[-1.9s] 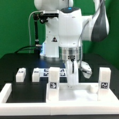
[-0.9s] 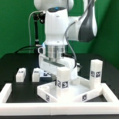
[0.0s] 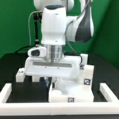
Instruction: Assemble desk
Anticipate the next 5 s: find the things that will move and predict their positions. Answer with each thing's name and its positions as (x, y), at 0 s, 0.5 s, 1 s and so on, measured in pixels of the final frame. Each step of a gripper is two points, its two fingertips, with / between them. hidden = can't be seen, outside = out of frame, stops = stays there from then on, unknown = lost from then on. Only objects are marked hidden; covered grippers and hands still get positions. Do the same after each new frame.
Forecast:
white desk top with two legs: (71, 86) (69, 86) (72, 84) (66, 83) (64, 84) (66, 85) (70, 87) (75, 90) (76, 88) (74, 87) (73, 87)
gripper: (51, 87)/(52, 87) (49, 89)/(50, 89) (59, 91)/(60, 91) (58, 91)/(59, 90) (63, 93)/(64, 92) (64, 93)/(65, 92) (70, 96)/(70, 95) (82, 99)/(82, 98) (82, 99)/(81, 98) (79, 96)/(79, 96) (79, 96)/(79, 96)

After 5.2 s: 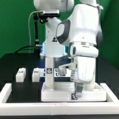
white desk top with two legs: (73, 88) (75, 89) (78, 90) (78, 91) stops
gripper: (78, 97)/(78, 97) (85, 101)/(84, 100) (85, 102)/(84, 102) (85, 103)/(82, 101) (86, 104)/(82, 100) (85, 100)/(82, 97) (70, 77)/(70, 75) (63, 74)/(64, 72) (45, 62)/(51, 61) (50, 65)/(55, 62) (27, 59)/(37, 56)

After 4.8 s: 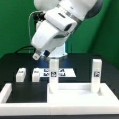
gripper: (36, 58)/(44, 56) (25, 63)/(35, 58) (21, 62)/(33, 58) (9, 66)/(23, 60) (9, 64)/(24, 59) (14, 64)/(29, 60) (17, 64)/(32, 61) (24, 66)/(39, 63) (24, 66)/(38, 63) (26, 67)/(40, 64) (25, 70)/(39, 67)

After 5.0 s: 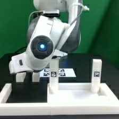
gripper: (25, 70)/(39, 67) (25, 72)/(39, 69) (25, 72)/(39, 69) (25, 69)/(40, 67) (24, 67)/(39, 66) (24, 67)/(38, 66) (28, 70)/(42, 68) (28, 74)/(42, 72) (28, 75)/(42, 74) (29, 76)/(41, 75) (32, 76)/(38, 75)

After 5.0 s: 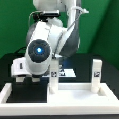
white desk leg: (36, 75) (37, 67) (38, 59) (46, 52) (56, 48) (64, 47) (70, 46) (82, 47) (95, 49) (103, 51) (103, 52)
gripper: (32, 76)/(38, 75) (32, 76)/(38, 75) (33, 61)/(39, 60) (34, 59)/(41, 58) (55, 43)/(63, 44) (64, 45)/(71, 45) (68, 41)/(77, 41) (81, 42)/(89, 43) (92, 44)/(100, 43) (99, 44)/(107, 44) (100, 46)/(108, 45)

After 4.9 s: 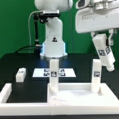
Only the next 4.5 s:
white desk leg: (104, 52) (98, 54) (95, 55) (93, 55) (98, 58) (103, 59) (110, 58) (112, 61) (112, 63) (116, 65)
gripper: (100, 46)/(108, 45) (94, 48)/(101, 50) (92, 50)/(100, 52) (92, 49)/(99, 53) (94, 51)/(101, 55) (104, 52)/(112, 57) (113, 50)/outside (111, 50)/outside (110, 55)/outside (115, 57)/outside

